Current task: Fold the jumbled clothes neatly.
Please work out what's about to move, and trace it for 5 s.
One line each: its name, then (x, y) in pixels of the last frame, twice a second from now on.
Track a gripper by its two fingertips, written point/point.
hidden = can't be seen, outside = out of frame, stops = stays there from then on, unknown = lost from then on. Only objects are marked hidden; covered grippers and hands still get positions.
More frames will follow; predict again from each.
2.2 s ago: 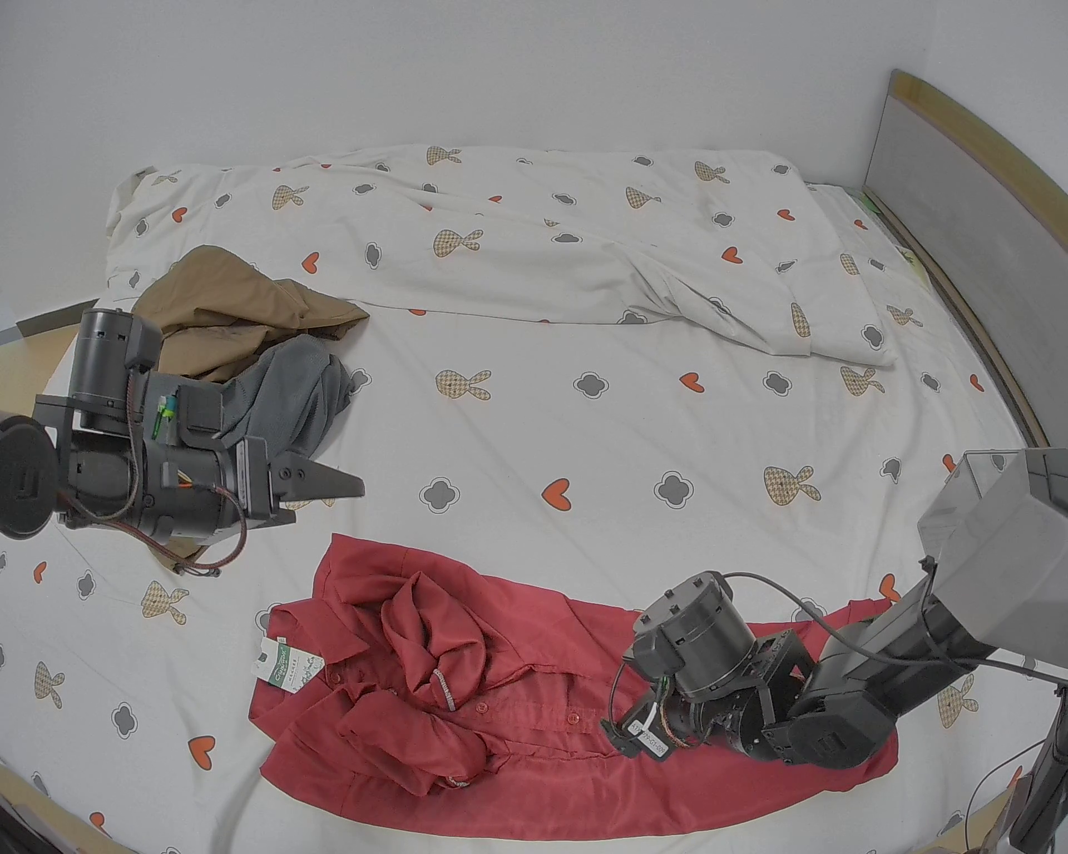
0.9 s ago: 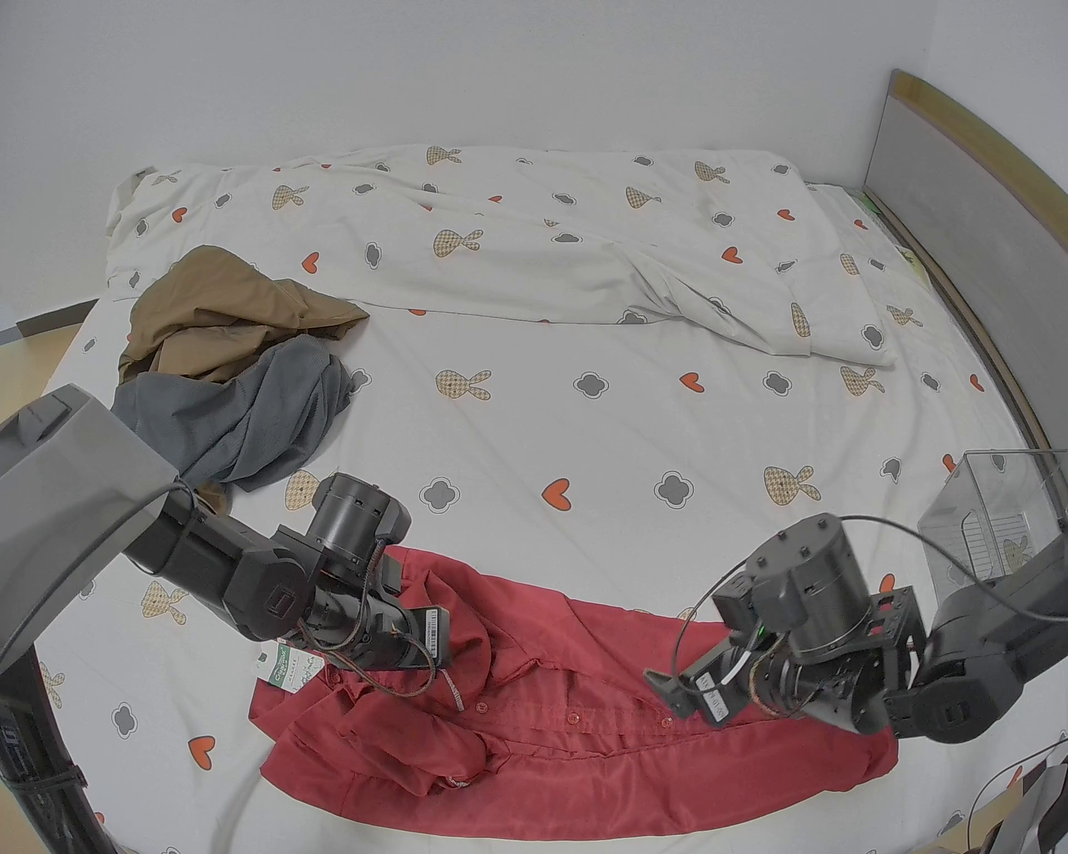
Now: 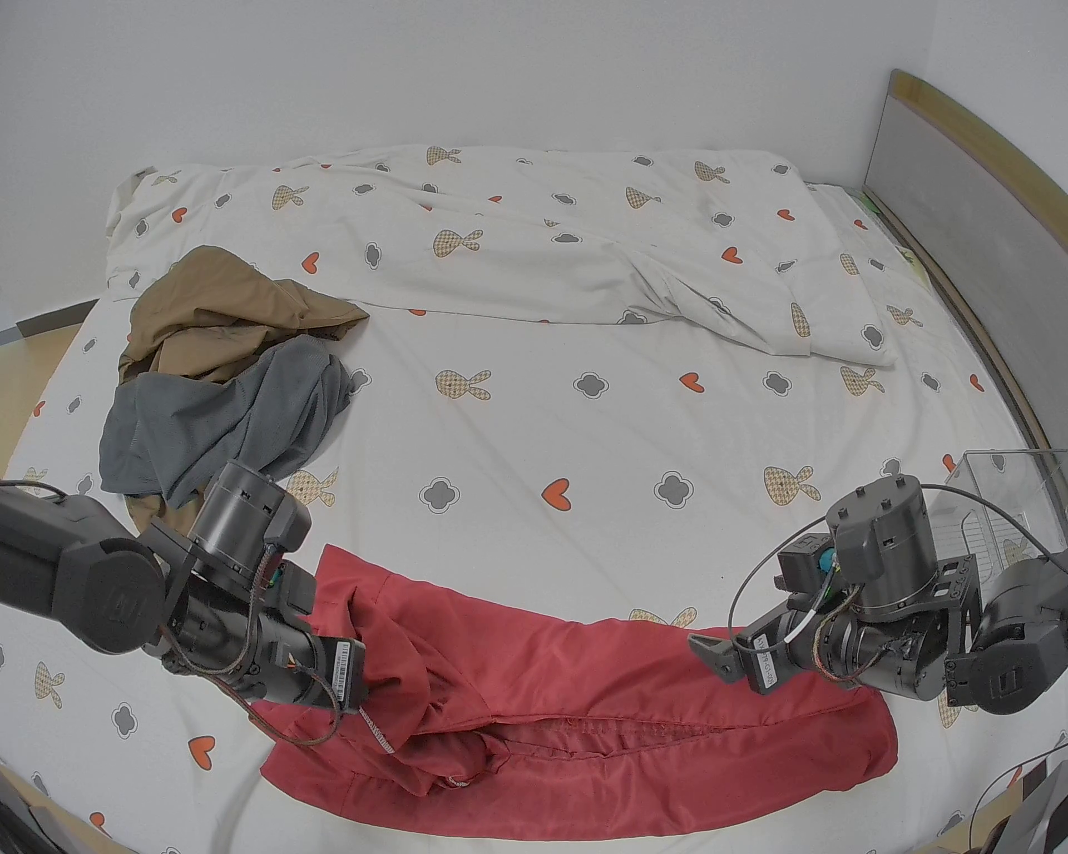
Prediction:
robot's left gripper: (365, 684)/(370, 685) (386, 693)/(391, 694) (386, 689)/(406, 692) (377, 653)/(465, 662) (437, 664)/(515, 670) (449, 636)/(517, 635) (364, 585)/(427, 576) (340, 619)/(400, 612) (325, 652)/(385, 653) (318, 584)/(375, 577) (360, 570)/(414, 559)
robot's right gripper: (693, 629)/(780, 577) (697, 640)/(783, 587) (699, 648)/(785, 594) (699, 648)/(784, 594) (718, 654)/(802, 605) (804, 652)/(880, 623) (819, 650)/(891, 622) (818, 656)/(890, 629) (831, 658)/(897, 647) (838, 638)/(894, 645) (821, 617)/(876, 628)

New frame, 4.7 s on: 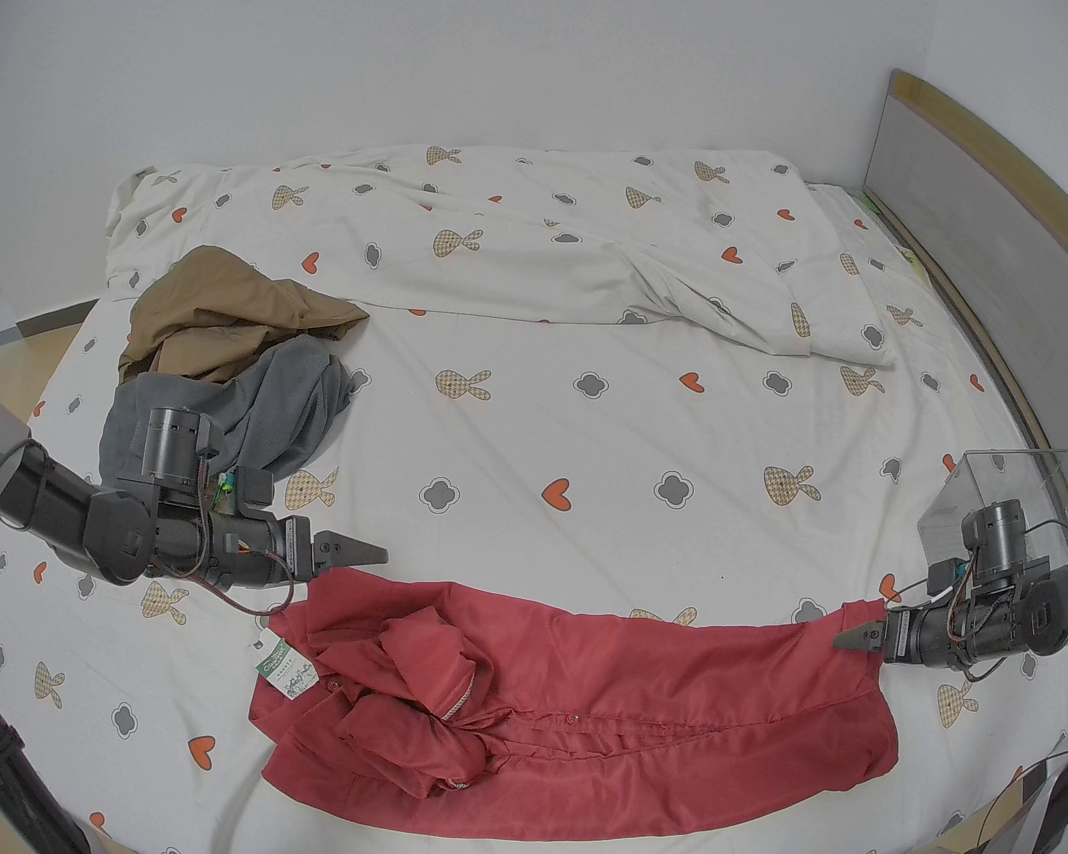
robot's left gripper: (334, 562)/(388, 551) (369, 578)/(422, 566) (365, 579)/(416, 564) (363, 581)/(414, 564) (355, 566)/(408, 548) (346, 567)/(402, 548) (335, 612)/(401, 605) (327, 614)/(394, 611) stops
robot's right gripper: (835, 636)/(891, 645) (834, 608)/(860, 614) (873, 572)/(876, 573) (874, 601)/(877, 602) (877, 587)/(926, 605) (806, 655)/(856, 648) (654, 732)/(723, 679) (612, 762)/(674, 702) (599, 786)/(657, 722) (616, 779)/(648, 743) (636, 729)/(640, 726)

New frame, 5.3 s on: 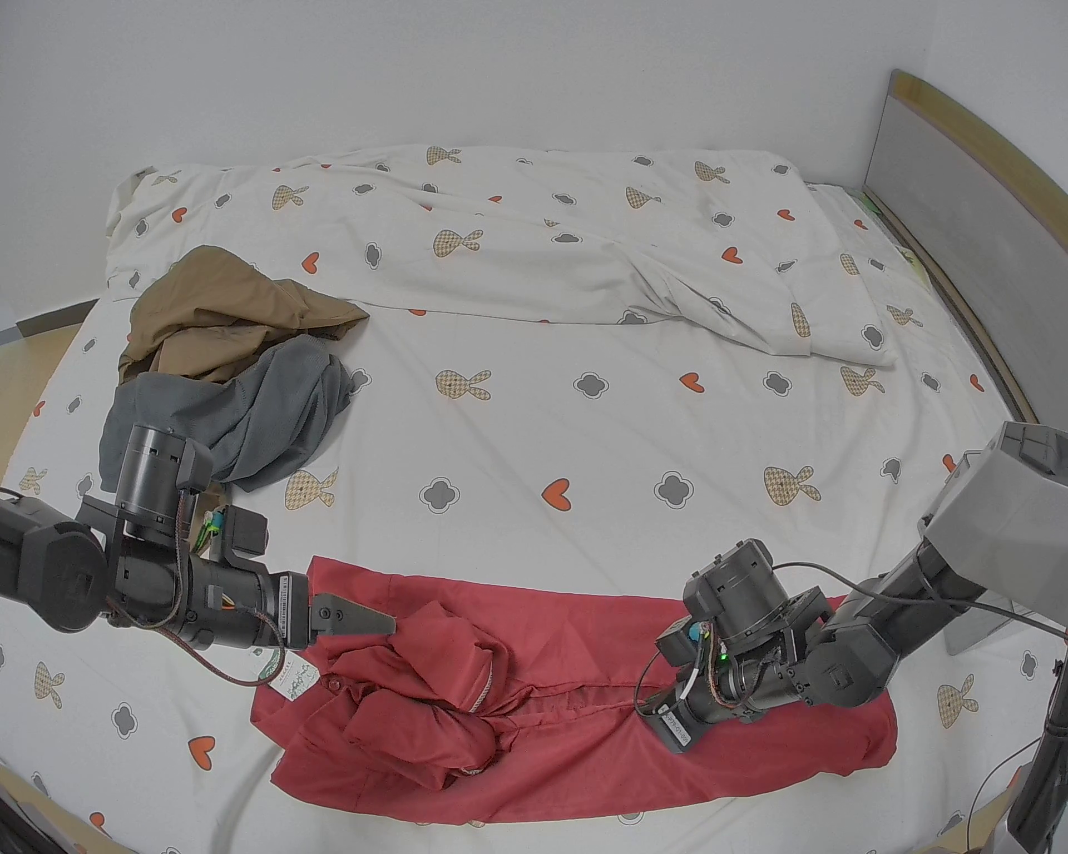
robot's left gripper: (328, 621)/(395, 618) (344, 640)/(414, 642) (369, 661)/(440, 668) (393, 697)/(458, 715) stops
robot's right gripper: (638, 702)/(642, 699) (638, 721)/(648, 711) (664, 728)/(725, 676) (734, 736)/(792, 686) (795, 710)/(853, 670) (824, 695)/(882, 658) (834, 703)/(892, 670) (824, 703)/(874, 676) (867, 685)/(870, 683) (892, 689)/(895, 686) (885, 704)/(901, 694)

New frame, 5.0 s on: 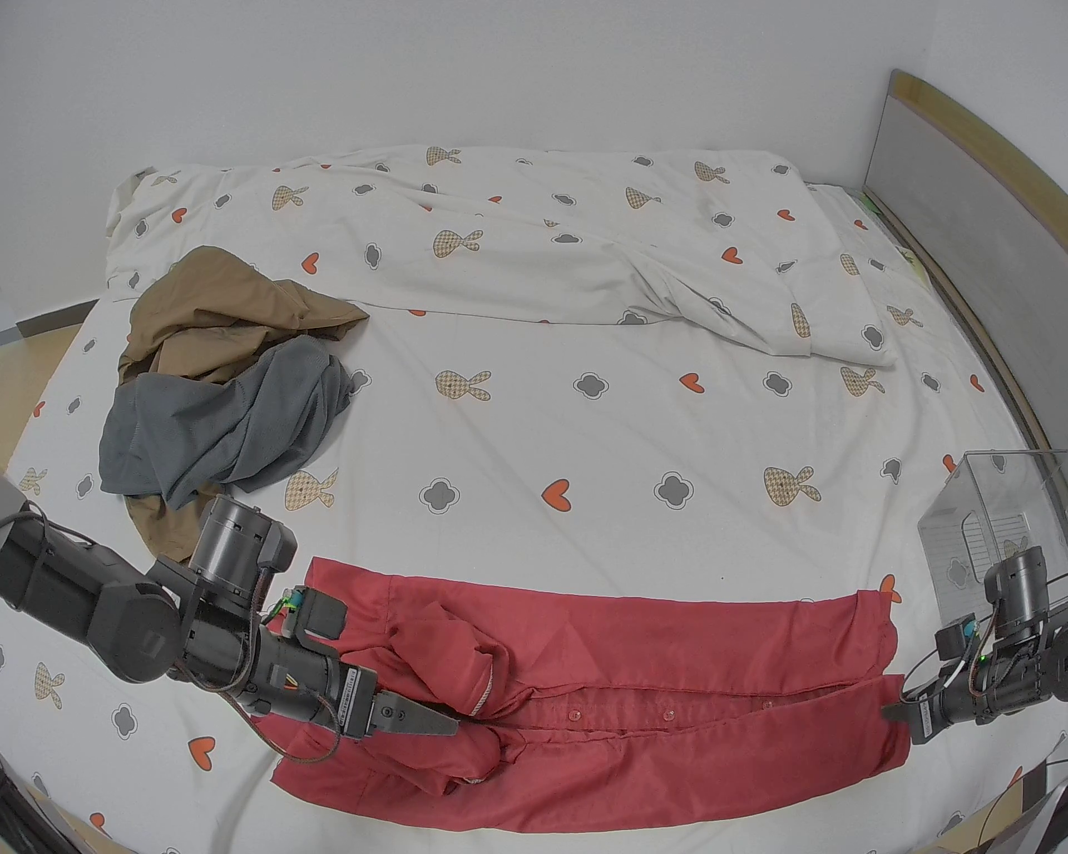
red button-up shirt: (564, 699) (564, 699) (564, 699) (564, 699) (564, 699) (564, 699) (564, 699) (564, 699) (564, 699) (566, 699) (585, 697)
robot's left gripper: (391, 700)/(456, 720) (390, 698)/(455, 718) (384, 687)/(449, 707) (364, 652)/(421, 665) (350, 632)/(405, 651) (332, 603)/(385, 624) (332, 605)/(385, 628) (337, 609)/(390, 632) stops
robot's right gripper: (885, 704)/(901, 694) (871, 689)/(929, 661) (855, 678)/(906, 661) (865, 675)/(897, 674) (867, 659)/(899, 657) (848, 673)/(885, 666) (836, 683)/(871, 676) (829, 683)/(860, 678) (828, 684)/(853, 680) (842, 686)/(844, 686) (859, 685)/(862, 685)

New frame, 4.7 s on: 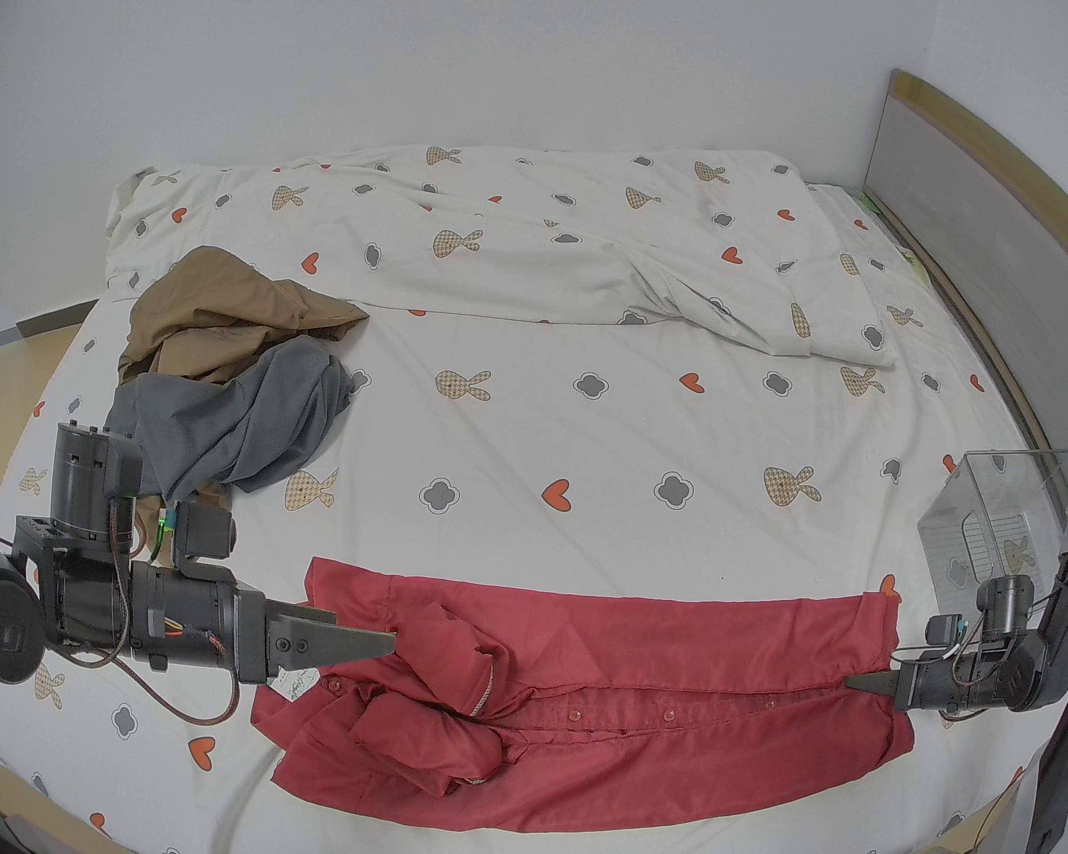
red button-up shirt: (567, 699) (598, 696) (620, 692) (630, 688) (640, 684) (634, 680) (616, 677) (599, 674) (581, 671) (564, 671) (560, 673)
robot's left gripper: (337, 611)/(391, 634) (339, 612)/(393, 633) (342, 613)/(395, 633) (346, 618)/(401, 635) (348, 626)/(403, 638) (354, 642)/(409, 657) (355, 644)/(411, 661) (360, 650)/(416, 668) stops
robot's right gripper: (848, 680)/(850, 679) (875, 689)/(879, 689) (950, 603)/(954, 601) (972, 588)/(976, 587) (831, 584)/(836, 584) (738, 599)/(744, 599) (703, 610)/(710, 609) (631, 627)/(638, 626) (545, 614)/(554, 613) (476, 620)/(486, 618) (363, 626)/(474, 612)

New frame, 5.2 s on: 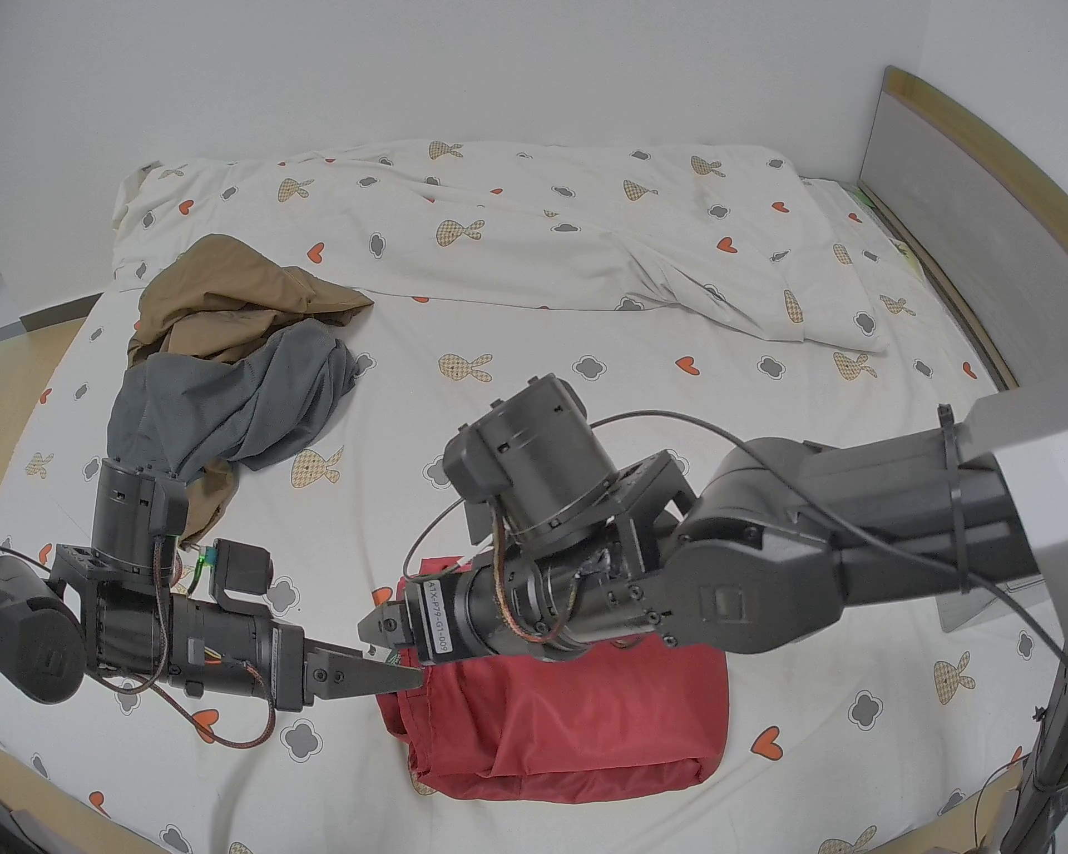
robot's left gripper: (364, 649)/(420, 669) (395, 655)/(456, 673) (426, 657)/(492, 667) (440, 649)/(443, 649) (408, 662)/(411, 662) (364, 655)/(430, 655) (324, 646)/(389, 639) (389, 661)/(434, 654) (469, 713)/(533, 718) (405, 739)/(468, 744) (391, 705)/(455, 711)
robot's right gripper: (359, 617)/(474, 607) (521, 619)/(626, 613) (782, 528)/(838, 560) (852, 505)/(890, 546) (820, 536)/(864, 571) (801, 568)/(848, 598) (758, 603)/(805, 623) (714, 637)/(746, 653) (607, 672)/(656, 679) (619, 702)/(677, 707) (639, 706)/(696, 709)

